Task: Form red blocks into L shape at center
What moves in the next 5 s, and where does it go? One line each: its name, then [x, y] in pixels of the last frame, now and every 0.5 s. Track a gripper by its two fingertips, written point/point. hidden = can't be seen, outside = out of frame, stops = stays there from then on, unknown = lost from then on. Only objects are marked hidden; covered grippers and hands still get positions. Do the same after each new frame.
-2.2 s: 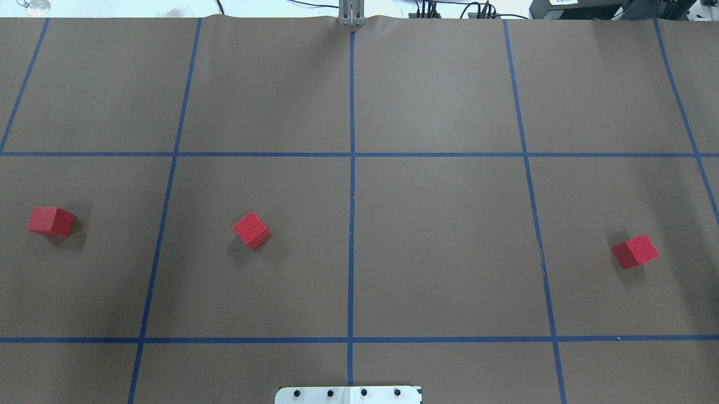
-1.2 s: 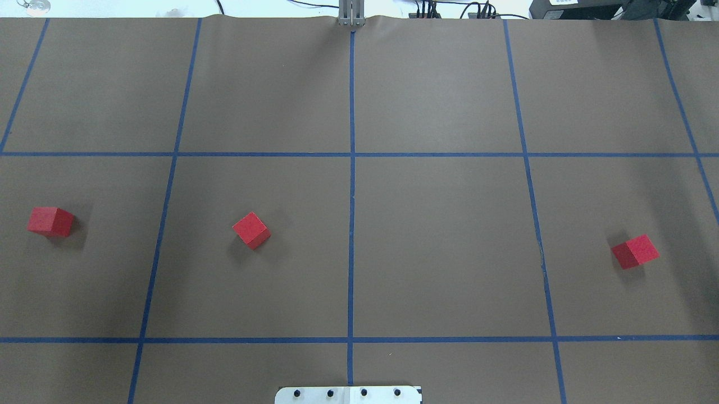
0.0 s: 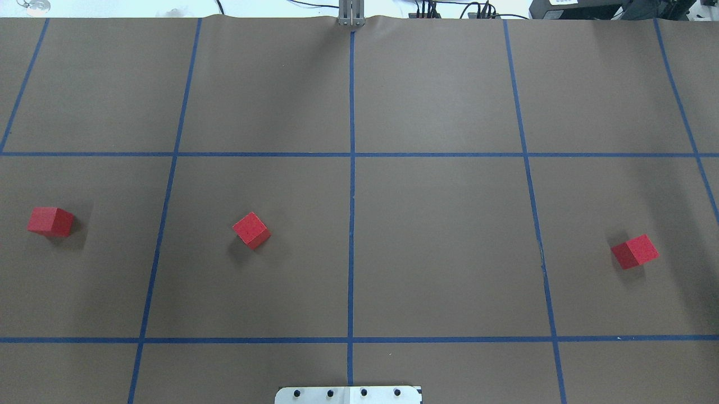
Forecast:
red block: [252, 230] [252, 230] [252, 230] [252, 230] [252, 230] [252, 230] [253, 230] [267, 219] [308, 194] [338, 173] [346, 168]
robot's left gripper: outside [68, 138]/[118, 128] [179, 192]/[223, 172] [216, 217]/[255, 196] [231, 233]/[269, 212] [235, 232]/[272, 212] [234, 232]/[267, 213] [246, 222]/[269, 211] [291, 188]/[317, 185] [333, 166]/[357, 168] [335, 159]/[358, 162]

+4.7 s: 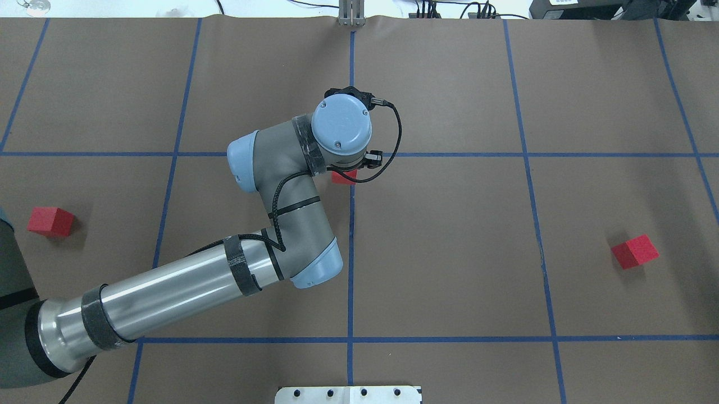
robot's left gripper: [334, 161]/[357, 164] [337, 158]/[360, 161] [337, 159]/[360, 162] [340, 164]/[363, 166] [340, 166]/[363, 168] [333, 161]/[371, 164] [322, 129]/[364, 129] [274, 88]/[320, 87] [224, 78]/[273, 77] [217, 83]/[265, 81] [216, 87]/[263, 86]
robot's right gripper: outside outside outside outside outside outside outside [713, 133]/outside [663, 181]/[701, 169] [625, 217]/[664, 206] [632, 244]/[669, 230]

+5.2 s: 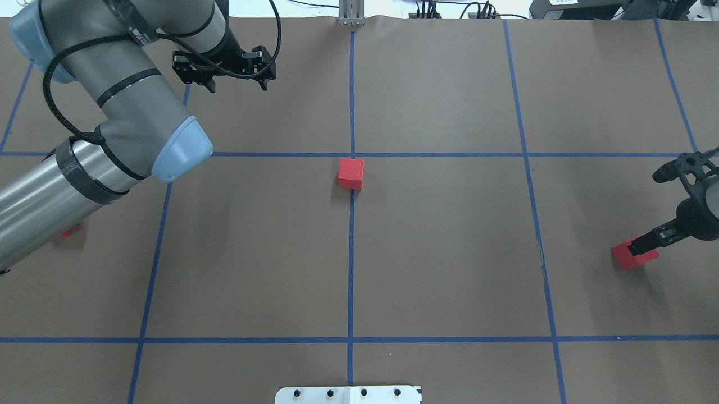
red block: [635, 251] [635, 251] [635, 251] [635, 251] [635, 251] [635, 251] [630, 244] [621, 229] [550, 175] [468, 165] [391, 193]
robot's left gripper: [216, 88]/[263, 86] [216, 88]/[263, 87] [215, 89]/[262, 87] [214, 90]/[262, 89] [214, 91]/[261, 89] [213, 92]/[260, 90] [211, 93]/[258, 92] [209, 92]/[256, 92] [177, 84]/[223, 89] [139, 93]/[183, 99] [84, 72]/[128, 77]
robot's right gripper: [632, 250]/[669, 235] [629, 262]/[664, 247] [628, 265]/[663, 250] [616, 263]/[650, 247] [615, 262]/[648, 247] [623, 267]/[654, 253] [630, 268]/[648, 259] [618, 250]/[636, 240] [544, 194]/[565, 185] [456, 183]/[480, 176] [378, 211]/[403, 205]

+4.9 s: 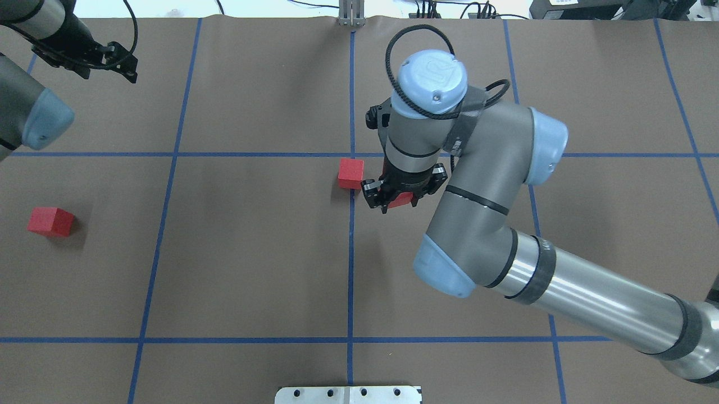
red block: [398, 192] [352, 199] [345, 202] [348, 200] [349, 198] [349, 196] [349, 194] stops
robot's left gripper: [92, 75]/[135, 80] [50, 68]/[94, 76] stops
robot's right gripper: [387, 208]/[412, 202] [338, 217]/[362, 214] [332, 218]/[356, 217] [337, 215]/[361, 215] [338, 211]/[362, 211] [339, 211]/[362, 211] [338, 208]/[361, 208] stops

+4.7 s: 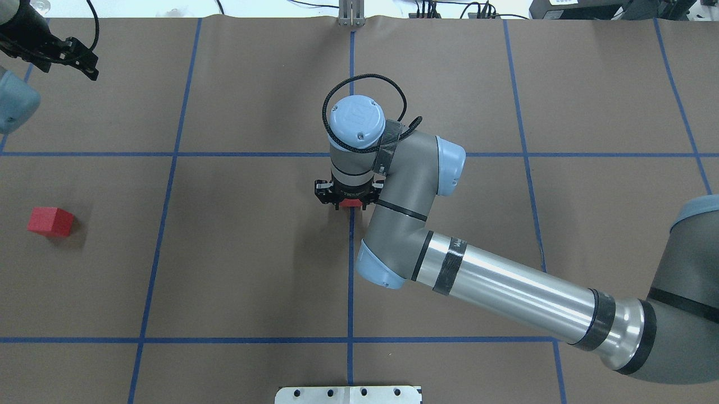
robot's left gripper: [50, 69]/[94, 77] [50, 69]/[94, 77] [50, 69]/[94, 77] [50, 69]/[94, 77] [49, 69]/[93, 77] [42, 76]/[86, 84] [14, 112]/[57, 115] [6, 153]/[50, 150] [13, 196]/[56, 194] [27, 213]/[70, 213] [27, 220]/[69, 220]
robot's right gripper: [339, 206]/[362, 206] [340, 205]/[363, 205] [340, 203]/[363, 203] [339, 202]/[365, 202] [337, 196]/[367, 196] [329, 161]/[373, 165] [363, 111]/[410, 119] [429, 104]/[474, 104] [464, 111]/[508, 108] stops

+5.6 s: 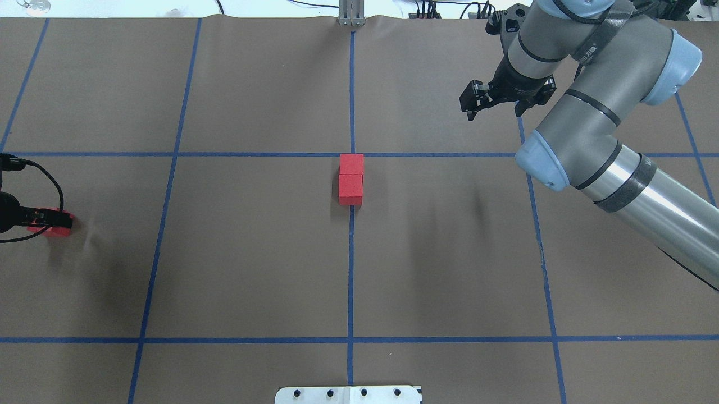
red block: [51, 221] [51, 221] [51, 221] [51, 221] [51, 221] [51, 221] [51, 206] [85, 167] [135, 120] [203, 123] [262, 125]
robot's left gripper: [28, 221]/[70, 223] [30, 220]/[72, 224] [34, 219]/[74, 223] [34, 219]/[73, 223] [37, 219]/[73, 222] [39, 218]/[70, 221] [42, 211]/[67, 213] [61, 158]/[87, 157] [130, 123]/[154, 112] [223, 126]/[235, 106] [258, 138]/[266, 118]

